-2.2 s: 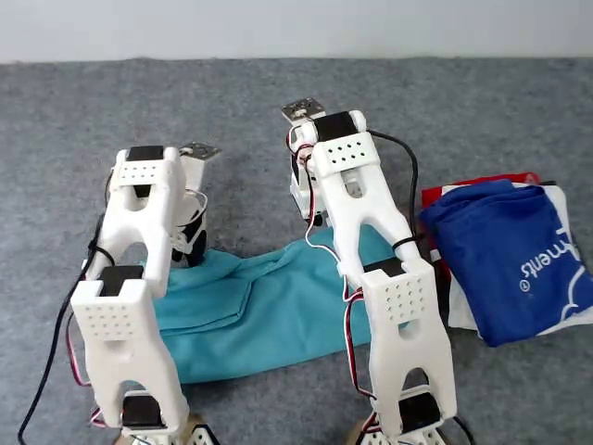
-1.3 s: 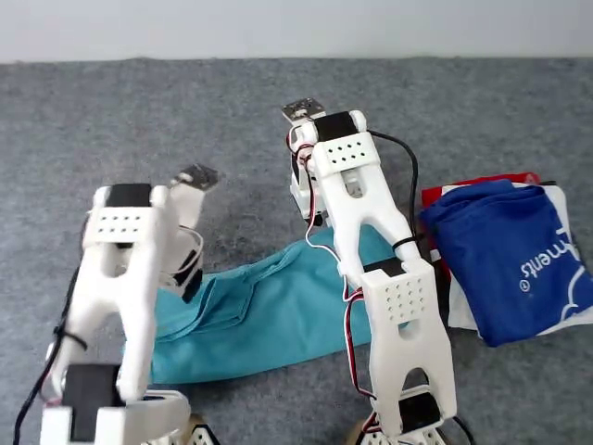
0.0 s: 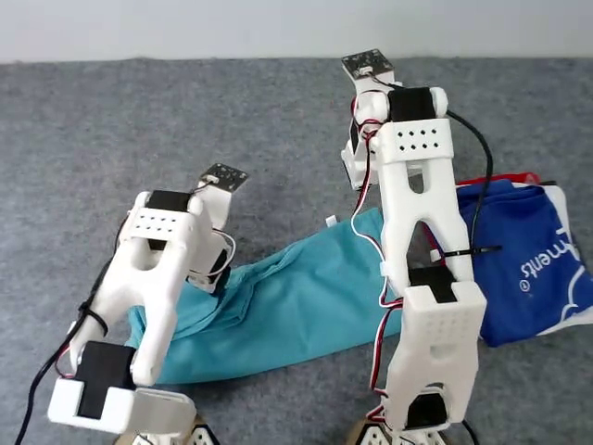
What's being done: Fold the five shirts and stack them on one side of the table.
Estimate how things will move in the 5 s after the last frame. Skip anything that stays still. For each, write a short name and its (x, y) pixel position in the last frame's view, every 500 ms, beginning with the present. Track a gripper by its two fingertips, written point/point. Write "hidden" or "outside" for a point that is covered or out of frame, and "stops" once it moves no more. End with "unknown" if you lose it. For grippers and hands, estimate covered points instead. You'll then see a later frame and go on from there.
teal shirt: (269, 306) (269, 306) (269, 306) (270, 305) (271, 305) (271, 305) (277, 300) (284, 293) (291, 286) (278, 293) (261, 304)
left gripper: (215, 304)/(196, 300) (226, 310)/(208, 304) (224, 300)/(206, 295) (215, 292)/(200, 287) (213, 292)/(198, 287) (213, 292)/(198, 287) (213, 292)/(198, 288) (213, 293)/(198, 288) (213, 293)/(198, 288) (187, 288)/(171, 287) (154, 283)/(137, 285)
right gripper: (363, 203)/(388, 200) (363, 203)/(388, 200) (363, 228)/(393, 225) (377, 265)/(410, 261) (384, 282)/(417, 277) (384, 283)/(406, 280) (390, 273)/(405, 271) (397, 260)/(408, 259) (404, 247)/(411, 247) (367, 249)/(374, 248) (321, 254)/(327, 251)

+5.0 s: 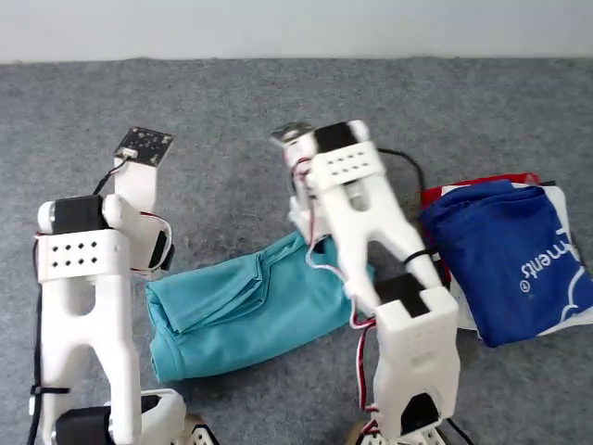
teal shirt: (261, 304) (242, 314) (236, 307) (232, 309) (227, 310) (225, 311) (229, 310) (228, 310) (232, 308) stops
left gripper: (154, 283)/(137, 285) (124, 284)/(109, 289) (83, 281)/(69, 287) (40, 286)/(28, 295) stops
right gripper: (321, 254)/(327, 251) (252, 289)/(257, 285) (211, 313)/(215, 309) (191, 323)/(195, 319) (180, 325)/(184, 320) (174, 335)/(179, 329) (202, 324)/(216, 307) (204, 339)/(223, 317) (232, 308)/(254, 288) (250, 289)/(271, 273) (264, 277)/(283, 263)

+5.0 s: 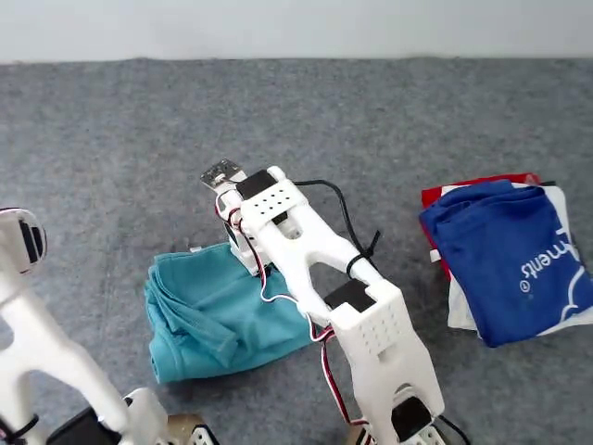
teal shirt: (233, 307) (250, 290) (267, 273) (277, 263) (277, 262) (277, 263) (274, 265) (267, 268) (262, 270) stops
right gripper: (264, 277)/(283, 263) (281, 260)/(299, 248) (298, 244)/(316, 233) (278, 248)/(296, 236) (228, 279)/(248, 262) (224, 296)/(241, 280) (226, 302)/(237, 291) (220, 309)/(228, 301) (213, 313)/(221, 305) (203, 302)/(216, 288) (208, 307)/(225, 290)

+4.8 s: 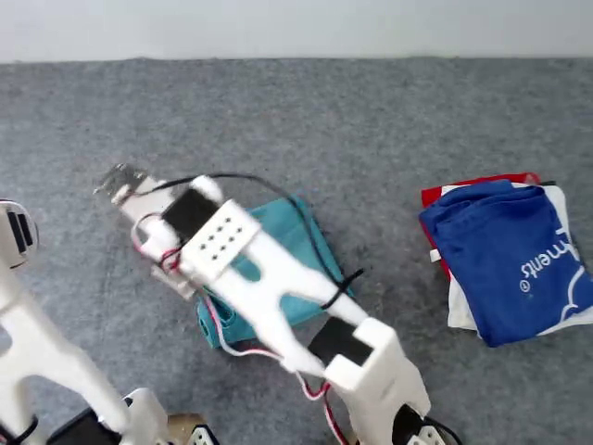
left gripper: (30, 274)/(18, 284) (31, 276)/(19, 286) (31, 276)/(19, 286) (31, 276)/(19, 286) (33, 279)/(21, 288) (35, 282)/(23, 291) (35, 282)/(23, 291) (35, 282)/(23, 291) (35, 282)/(23, 291) (46, 279)/(33, 288) (59, 276)/(46, 283)
right gripper: (196, 295)/(213, 278) (225, 325)/(243, 307) (208, 343)/(224, 323) (246, 265)/(268, 248) (270, 266)/(293, 251) (294, 267)/(319, 254) (295, 265)/(310, 256) (288, 240)/(295, 236) (294, 251)/(309, 243) (289, 243)/(305, 234) (280, 230)/(296, 221)

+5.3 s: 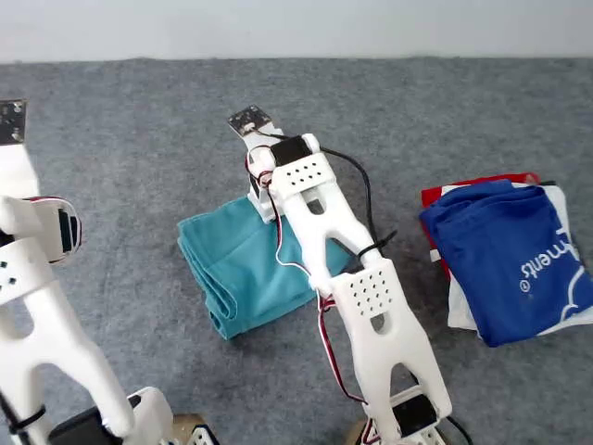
teal shirt: (261, 259) (267, 249) (291, 217) (352, 155) (398, 180) (445, 206) (491, 232) (498, 241) (502, 246) stops
right gripper: (275, 222)/(291, 213) (289, 210)/(296, 206) (321, 180)/(327, 178) (384, 139)/(390, 139) (442, 180)/(448, 181) (501, 221)/(506, 224) (560, 261)/(564, 266) (561, 274)/(565, 278) (557, 280)/(566, 289) (561, 262)/(576, 277) (510, 228)/(531, 239)

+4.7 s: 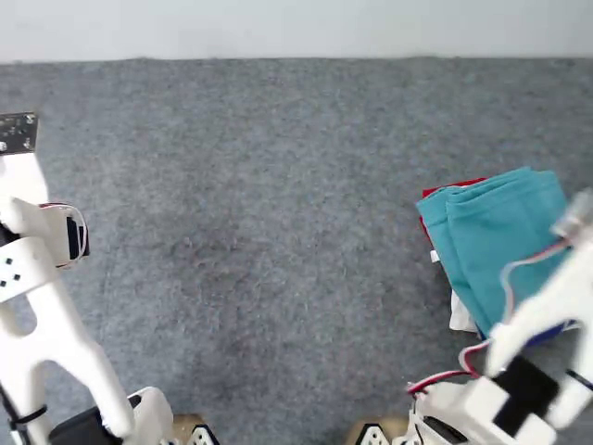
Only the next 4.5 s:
left gripper: (75, 280)/(62, 287) (76, 281)/(63, 288) (79, 285)/(66, 292) (158, 286)/(142, 288) (208, 309)/(192, 305) (209, 320)/(193, 316) (209, 328)/(193, 324) (208, 334)/(193, 329) stops
right gripper: (564, 249)/(582, 265) (474, 213)/(498, 221) (463, 205)/(488, 211) (390, 231)/(416, 228) (292, 295)/(312, 281) (291, 296)/(309, 282) (291, 296)/(309, 283) (305, 295)/(321, 284) (337, 293)/(350, 286) (363, 291)/(372, 287)

